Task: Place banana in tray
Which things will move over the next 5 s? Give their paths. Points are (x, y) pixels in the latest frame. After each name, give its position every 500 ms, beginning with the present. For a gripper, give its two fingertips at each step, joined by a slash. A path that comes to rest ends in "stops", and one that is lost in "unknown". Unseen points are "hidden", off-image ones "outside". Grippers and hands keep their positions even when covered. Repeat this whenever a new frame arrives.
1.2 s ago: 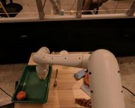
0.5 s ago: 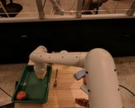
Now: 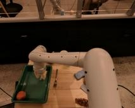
robot's right gripper: (46, 81)/(31, 77) (46, 81)/(31, 78) (46, 81)/(32, 77) (47, 80)/(32, 77) (47, 79)/(33, 76) stops

